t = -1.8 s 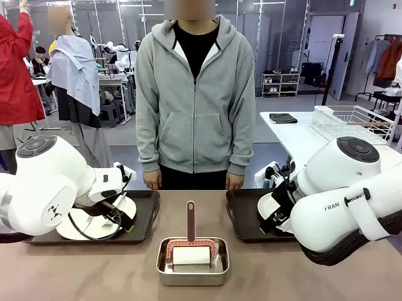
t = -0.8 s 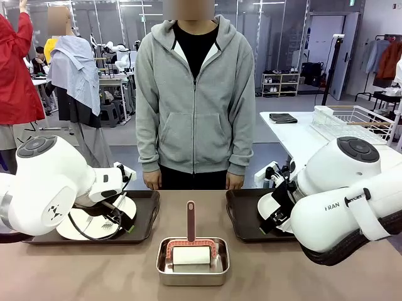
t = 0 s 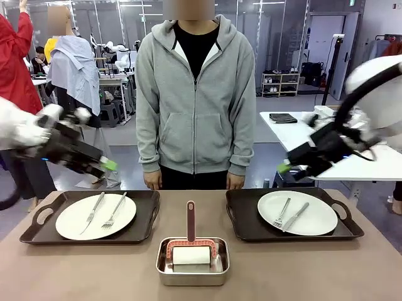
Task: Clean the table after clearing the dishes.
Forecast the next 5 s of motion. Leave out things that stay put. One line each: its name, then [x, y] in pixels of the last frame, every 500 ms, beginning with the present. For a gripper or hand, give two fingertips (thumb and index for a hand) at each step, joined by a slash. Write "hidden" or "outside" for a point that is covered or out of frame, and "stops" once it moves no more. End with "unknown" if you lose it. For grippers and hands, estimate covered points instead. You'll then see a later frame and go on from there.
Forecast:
dark brown tray: [293, 214] [293, 214] [293, 214] [293, 214] [293, 214] [272, 198] [267, 164] [270, 135] [291, 130] [295, 130] [298, 131]
white plate: [298, 213] [298, 213] [298, 213] [298, 213] [298, 213] [277, 195] [271, 162] [271, 133] [289, 128] [294, 128] [295, 129]
silver fork: [282, 214] [282, 214] [282, 214] [282, 214] [282, 214] [266, 197] [263, 162] [267, 133] [285, 130] hidden hidden
silver knife: [295, 217] [295, 217] [295, 217] [295, 217] [295, 217] [278, 199] [272, 163] [273, 133] [291, 129] hidden hidden
hand on the left: [161, 186]/[156, 190] [162, 186]/[158, 190] [162, 186]/[158, 190] [191, 179]/[190, 184] [228, 196]/[223, 210] [223, 191]/[218, 203] [243, 160]/[240, 173] [267, 135]/[266, 148] [295, 132]/[295, 141] [306, 131]/[303, 137] [304, 130]/[301, 135]
hand on the right: [227, 186]/[232, 190] [229, 186]/[232, 190] [229, 186]/[233, 190] [298, 171]/[306, 179] [335, 201]/[347, 208] [312, 184]/[317, 187] [285, 150]/[289, 153] [267, 121]/[270, 124] [280, 115]/[283, 117] [288, 112]/[291, 114] outside
robot's left gripper: [118, 174]/[107, 179] [17, 169]/[15, 191] outside outside stops
robot's right gripper: [291, 179]/[276, 172] [374, 189]/[370, 163] outside outside outside outside outside outside [327, 155]/[315, 140] [289, 175]/[274, 171] [296, 171]/[282, 167]

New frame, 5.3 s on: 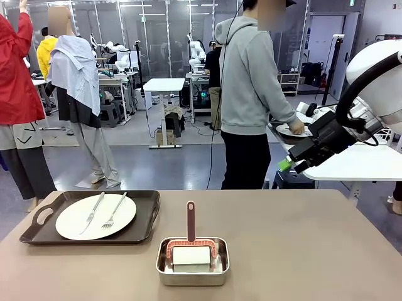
pink lint roller: [191, 241] [191, 241] [191, 241] [191, 241] [191, 241] [191, 241] [191, 241] [191, 241] [192, 239] [202, 220] [236, 185]
hand on the left: [303, 130]/[300, 134] [299, 96]/[296, 103] outside outside outside outside outside outside outside outside outside
robot's right gripper: [294, 171]/[280, 167] [248, 158]/[244, 165] [220, 162]/[226, 171] [208, 178]/[213, 188] [200, 196]/[203, 204] [196, 210]/[198, 218] [193, 218]/[194, 224] [192, 224]/[193, 227] [192, 226]/[192, 227] [201, 203]/[199, 204] [246, 170]/[242, 169]

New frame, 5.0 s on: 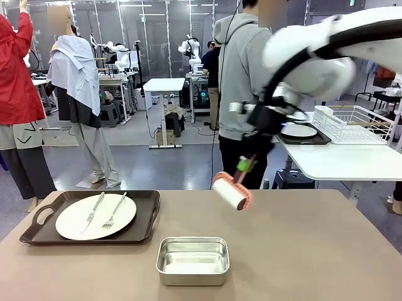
pink lint roller: [236, 185] [262, 204] [255, 207] [248, 214] [250, 220] [264, 221] [291, 220] [318, 219] [341, 217] [347, 211] [349, 213]
white plate: [296, 130] [296, 130] [296, 130] [296, 130] [296, 126] [295, 116] [309, 112] [309, 110] [309, 107] [325, 98] [353, 101]
dark gray cloth: hidden [286, 99] hidden [278, 99] hidden hidden hidden hidden [294, 100] [290, 110] [283, 109]
hand on the left: outside outside [313, 92]/[315, 97] outside outside [306, 111]/[313, 112] [307, 109]/[309, 113] [306, 107]/[306, 112] [307, 103]/[308, 109] [328, 94]/[326, 100] [360, 85]/[362, 87]
robot's right gripper: [246, 170]/[242, 169] [276, 194]/[272, 191] [273, 196]/[269, 193] [255, 208]/[251, 205] [259, 213]/[255, 209] [279, 214]/[276, 210] [307, 212]/[303, 209] [333, 208]/[328, 206] [354, 206]/[347, 204] [359, 196]/[351, 196] [359, 202]/[352, 201]

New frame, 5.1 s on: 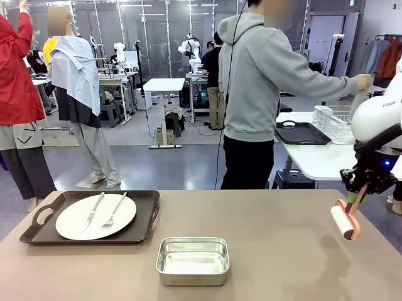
pink lint roller: [349, 214] [349, 213] [334, 213] [259, 215] [185, 217] [186, 221] [191, 229] [194, 236] [196, 238] stops
white plate: [359, 103] [362, 108] [364, 113] hidden hidden hidden hidden hidden hidden hidden hidden
hand on the left: [367, 83]/[371, 85] [372, 90]/[377, 89] [375, 95]/[382, 93] outside outside outside outside [155, 167]/[150, 171] [162, 167]/[157, 171] [170, 172]/[167, 177] [171, 178]/[168, 184]
hand on the right: outside outside outside outside outside outside outside outside [231, 164]/[229, 170] [238, 175]/[238, 181] [240, 183]/[241, 188]
robot's right gripper: [359, 201]/[352, 200] [359, 199]/[352, 199] [351, 193]/[344, 193] [260, 173]/[255, 177] [190, 203]/[189, 209] [190, 212]/[189, 219] [192, 215]/[192, 221] [198, 223]/[197, 229] [196, 227]/[195, 232] [198, 221]/[196, 232] [199, 207]/[197, 222]

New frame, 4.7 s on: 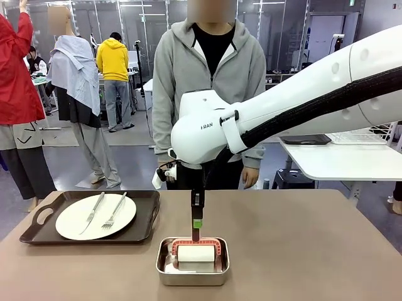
dark brown tray: [93, 218] [93, 218] [93, 218] [93, 218] [93, 218] [93, 218] [93, 218] [93, 218] [93, 218] [118, 204] [200, 171]
white plate: [96, 216] [96, 216] [96, 216] [96, 216] [96, 216] [96, 216] [96, 216] [96, 216] [96, 216] [120, 203] [199, 169]
silver fork: [114, 212] [114, 212] [114, 212] [114, 212] [114, 212] [114, 212] [114, 212] [114, 212] [114, 212] [136, 199] [207, 164]
silver knife: [92, 213] [92, 213] [92, 213] [92, 213] [92, 213] [92, 213] [92, 213] [92, 213] [92, 213] [114, 201] [193, 169]
hand on the left: [173, 175]/[170, 181] [170, 181]/[167, 186] [166, 185]/[162, 189] [159, 186]/[155, 190] [155, 187]/[151, 191] [140, 185]/[135, 190] [116, 183]/[110, 188] [92, 181]/[85, 186] [50, 198]/[39, 204] [73, 189]/[65, 196] [161, 165]/[156, 180]
hand on the right: [244, 182]/[245, 188] [237, 183]/[239, 189] [229, 184]/[231, 189] [223, 186]/[227, 190] [222, 187]/[226, 191] [215, 186]/[218, 190] [203, 184]/[204, 189] [192, 182]/[190, 188] [154, 197]/[163, 212] [175, 191]/[178, 198] [231, 154]/[236, 160]
robot's right gripper: [199, 211]/[197, 229] [198, 199]/[196, 218] [199, 197]/[197, 217] [199, 196]/[196, 216] [199, 196]/[196, 216] [234, 175]/[223, 183] [332, 171]/[320, 157] outside/[399, 169] outside/[401, 173] stops

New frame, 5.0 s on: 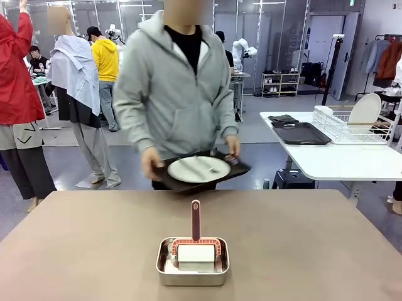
pink lint roller: [196, 239] [196, 239] [196, 239] [196, 239] [196, 239] [196, 239] [196, 239] [196, 239] [196, 239] [196, 236] [195, 223]
dark brown tray: [200, 171] [268, 142] [299, 128] [300, 130] stops
white plate: [199, 169] [270, 141] [293, 126] [297, 129] stops
silver fork: [207, 164] [273, 138] [291, 123] hidden [299, 129] [297, 129] [295, 120] [294, 103] [297, 92] [294, 87] [292, 85]
silver knife: [193, 169] [268, 142] [291, 127] [295, 130] [297, 132] [298, 132] [296, 122] [295, 105] [298, 93] [294, 89] [293, 87]
dark gray cloth: [283, 119] [283, 119] hidden hidden hidden hidden hidden [296, 91] [305, 89] [300, 88] [301, 87]
hand on the left: [161, 165]/[156, 180] [261, 145]/[259, 157] [303, 135]/[299, 142] [307, 134]/[304, 141] [307, 131]/[304, 137] [303, 128]/[301, 132] [303, 119]/[299, 123] [304, 102]/[300, 108] [302, 93]/[298, 99] [296, 92]/[294, 98] [297, 90]/[296, 97]
hand on the right: [231, 154]/[236, 160] [266, 124]/[271, 126] outside outside outside outside outside [286, 87]/[290, 88] outside outside outside
robot's left gripper: outside outside [79, 147]/[72, 156] [164, 190]/[158, 178] [168, 193]/[163, 180] [165, 197]/[164, 182] [183, 204]/[187, 189] [196, 213]/[198, 201] [198, 229]/[199, 220] [198, 229]/[199, 222] [197, 227]/[198, 225]

